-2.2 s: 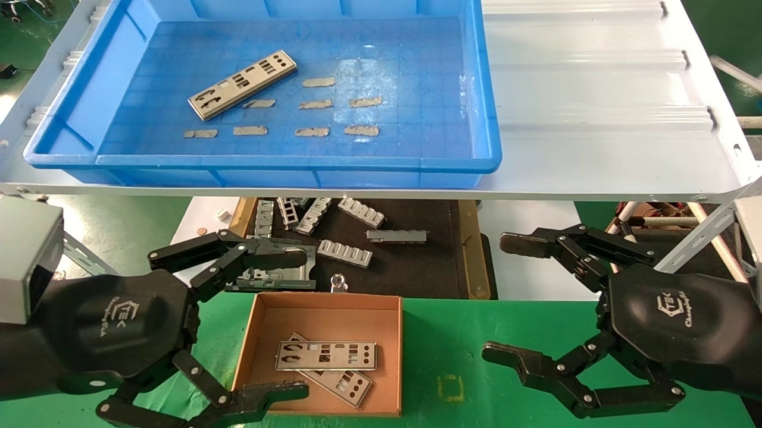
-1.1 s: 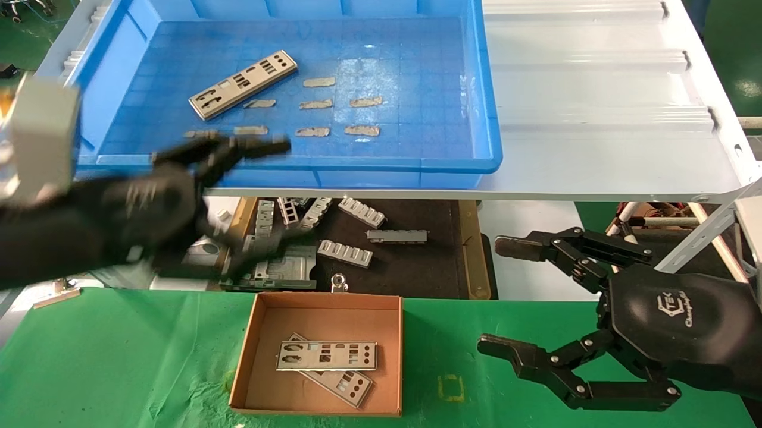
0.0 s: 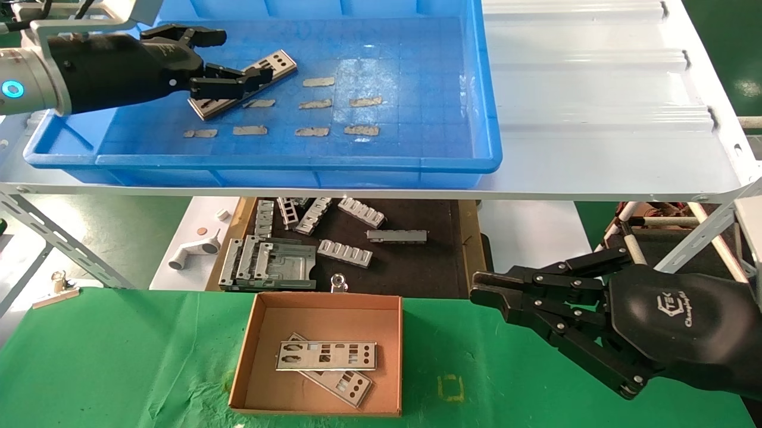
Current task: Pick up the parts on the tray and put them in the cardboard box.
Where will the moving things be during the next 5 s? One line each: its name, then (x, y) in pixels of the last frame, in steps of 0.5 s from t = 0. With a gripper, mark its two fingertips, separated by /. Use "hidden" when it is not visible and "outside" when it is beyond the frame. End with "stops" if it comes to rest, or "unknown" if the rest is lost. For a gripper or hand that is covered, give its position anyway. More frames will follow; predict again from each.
metal I/O shield plate: (243, 84) (243, 84) (243, 84) (244, 86) (241, 62) (252, 52) (283, 130) (306, 275) (322, 348) (326, 353) (326, 355)
left gripper: (225, 37)/(272, 74) (230, 50)/(274, 86) (237, 52)/(279, 84) (249, 59)/(274, 80) (248, 35)/(271, 56) (264, 24)/(282, 51) (307, 103)/(311, 150) (328, 251)/(326, 298) (342, 328)/(340, 366) (346, 331)/(344, 367) (338, 317)/(340, 369)

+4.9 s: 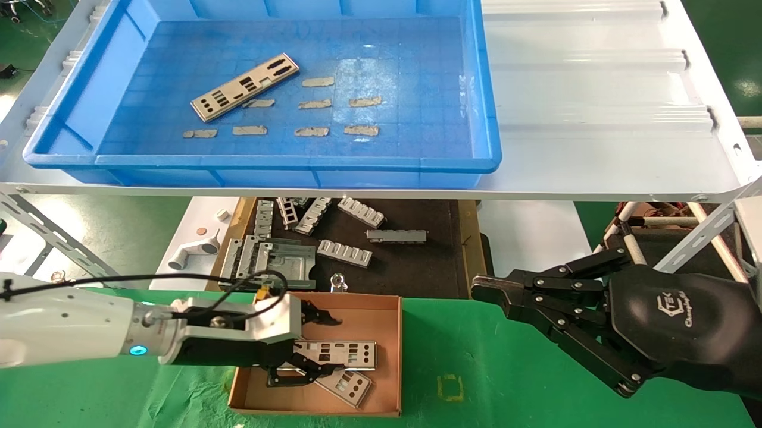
left gripper: (341, 321)/(342, 367) (332, 303)/(339, 370) (336, 283)/(347, 361) (333, 268)/(342, 359) (318, 256)/(324, 370) (304, 258)/(303, 396) (306, 258)/(306, 392) stops
right gripper: (474, 282)/(472, 291) (474, 279)/(471, 295) (477, 267)/(470, 311) (488, 250)/(474, 334) (500, 243)/(482, 350) stops

